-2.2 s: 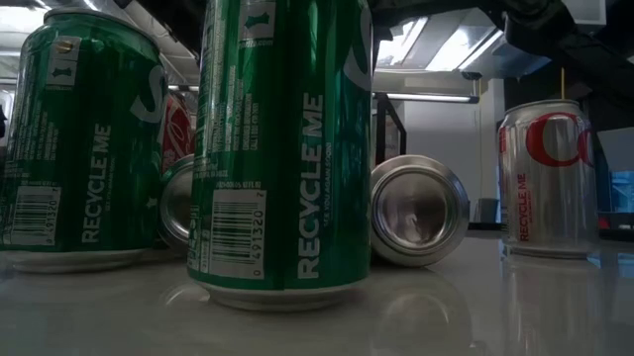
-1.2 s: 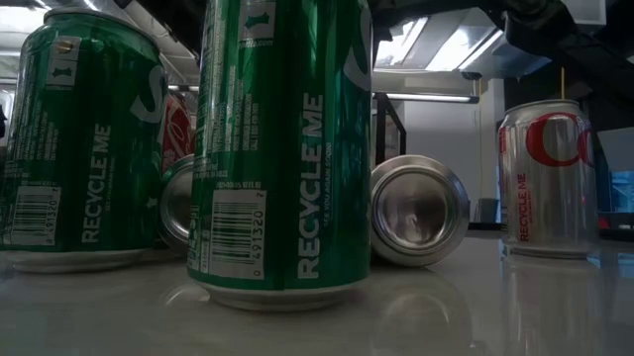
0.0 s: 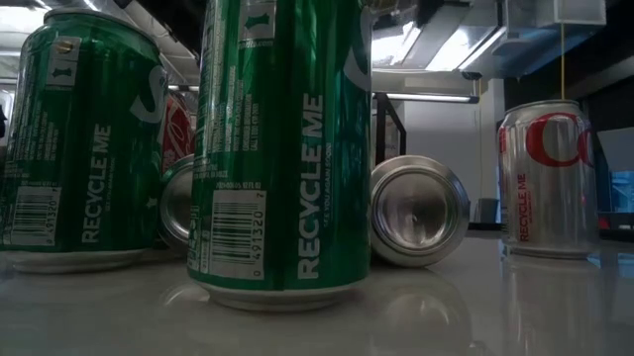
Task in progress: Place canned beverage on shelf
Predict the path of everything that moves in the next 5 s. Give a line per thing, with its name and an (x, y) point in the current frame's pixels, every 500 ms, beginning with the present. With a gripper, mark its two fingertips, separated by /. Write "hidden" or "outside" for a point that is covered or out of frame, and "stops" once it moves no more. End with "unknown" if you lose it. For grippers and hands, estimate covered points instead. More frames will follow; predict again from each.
silver Diet Coke can: (548, 179) (548, 179) (548, 179) (548, 179) (548, 179) (548, 179) (548, 179) (549, 179) (520, 177) (508, 176) (502, 176)
right gripper: outside outside (464, 70)/(516, 30) (509, 80)/(593, 55) (503, 105)/(595, 92) (498, 126)/(596, 122) (498, 140)/(597, 138) (500, 147)/(597, 145) (492, 140)/(552, 143) (489, 138)/(534, 142) (487, 136)/(526, 141)

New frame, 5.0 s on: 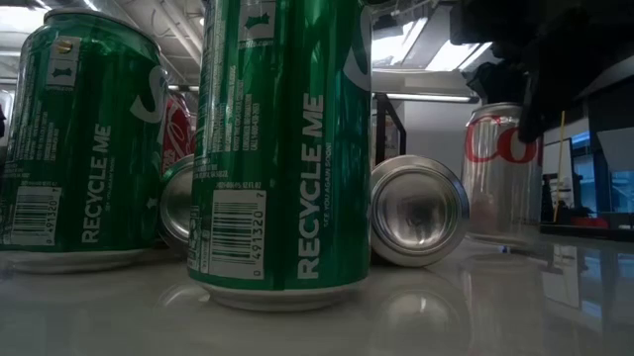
silver Diet Coke can: (502, 176) (503, 178) (504, 181) (504, 182) (504, 182) (505, 182) (507, 182) (498, 165) (457, 98) (415, 38) hidden
right gripper: (487, 136)/(526, 141) (485, 139)/(532, 143) (483, 141)/(538, 145) (472, 141)/(537, 144) (456, 138)/(530, 141) (459, 159)/(537, 166) (461, 160)/(530, 167) (455, 144)/(521, 148) (423, 80)/(475, 77) (388, 20)/(426, 14) outside

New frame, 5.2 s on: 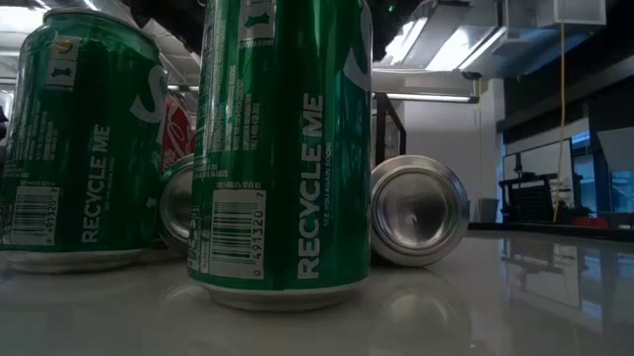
right gripper: outside outside outside outside outside outside outside outside outside (342, 64)/(352, 61) (383, 57)/(390, 55)

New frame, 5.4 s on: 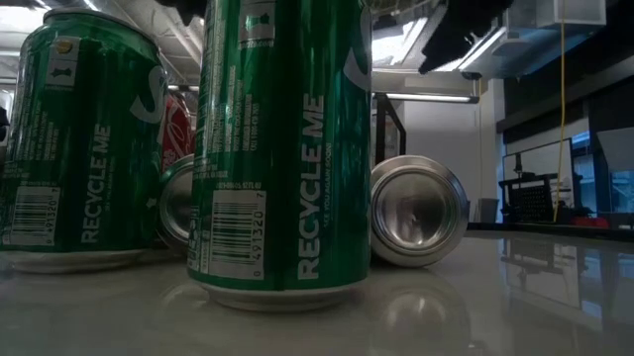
right gripper: (419, 70)/(423, 73) (429, 122)/(432, 126) stops

